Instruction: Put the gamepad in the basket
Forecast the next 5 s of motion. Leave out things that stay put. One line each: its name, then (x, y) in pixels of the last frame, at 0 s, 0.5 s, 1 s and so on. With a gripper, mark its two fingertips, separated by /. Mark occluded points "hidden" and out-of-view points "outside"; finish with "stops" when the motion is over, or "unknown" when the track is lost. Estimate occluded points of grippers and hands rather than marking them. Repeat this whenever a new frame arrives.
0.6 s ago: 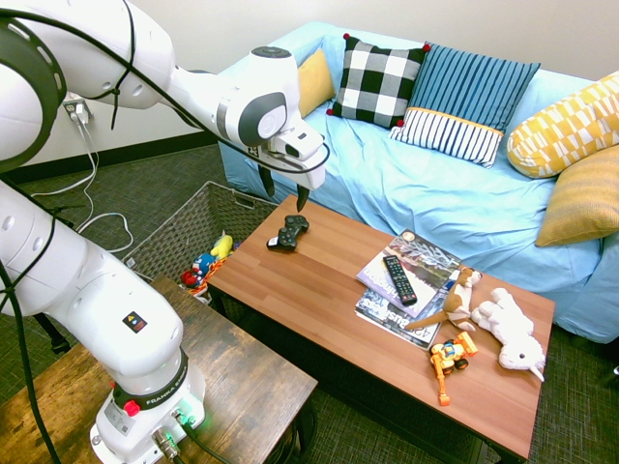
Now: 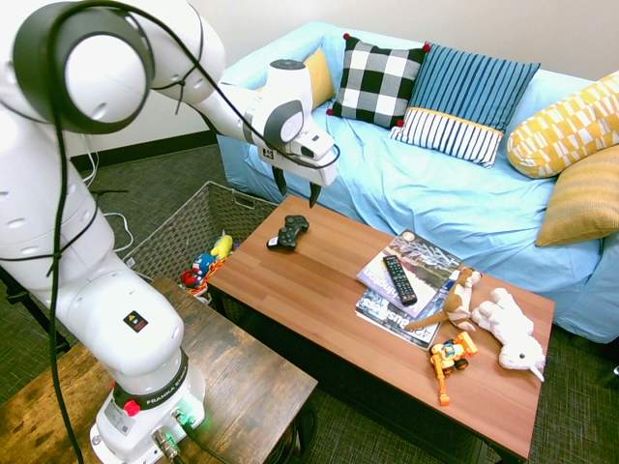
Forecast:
black gamepad: (288, 233) (288, 233) (288, 233) (288, 233) (288, 233) (288, 233) (292, 231) (268, 220) (225, 204) (211, 212) (205, 234)
gripper: (311, 204)/(285, 192) (314, 201)/(290, 193) (300, 215)/(277, 207) (296, 234)/(274, 225) (301, 239)/(280, 230) (303, 239)/(283, 230) (301, 238)/(288, 232) (289, 209)/(275, 204) (230, 196)/(217, 193) (222, 213)/(209, 210) (215, 239)/(204, 235)

